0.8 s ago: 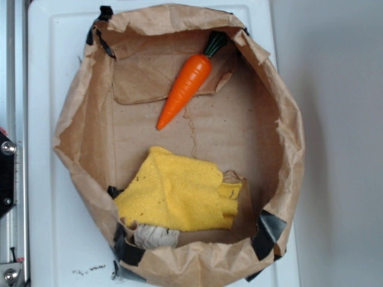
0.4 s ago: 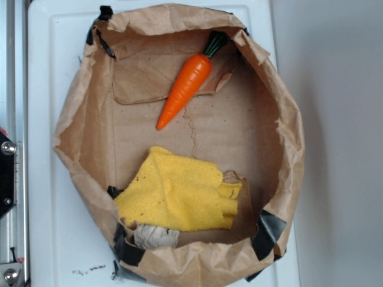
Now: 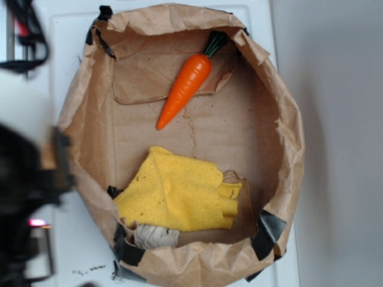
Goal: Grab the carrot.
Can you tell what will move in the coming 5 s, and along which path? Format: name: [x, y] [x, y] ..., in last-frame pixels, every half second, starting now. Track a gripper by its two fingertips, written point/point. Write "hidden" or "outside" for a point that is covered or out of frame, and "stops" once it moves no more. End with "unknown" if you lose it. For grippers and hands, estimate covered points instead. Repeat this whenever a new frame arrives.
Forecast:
black robot gripper: outside outside [217, 232]/[192, 129] [223, 216]/[197, 121] [231, 190]/[204, 109] [238, 168]/[211, 99] [235, 157]/[214, 109] [228, 159]/[204, 111] [222, 162]/[185, 88] [212, 150]/[165, 69] [204, 132]/[156, 64]

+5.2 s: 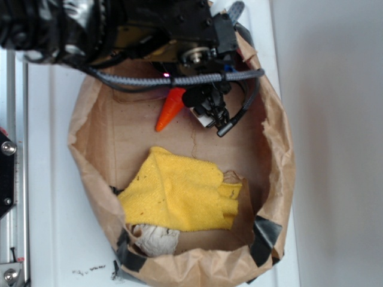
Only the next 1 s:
orange toy carrot: [189, 83] [196, 88] [189, 106]
black robot gripper: [205, 125]/[159, 66] [216, 119]/[180, 76] [214, 134]/[181, 88]

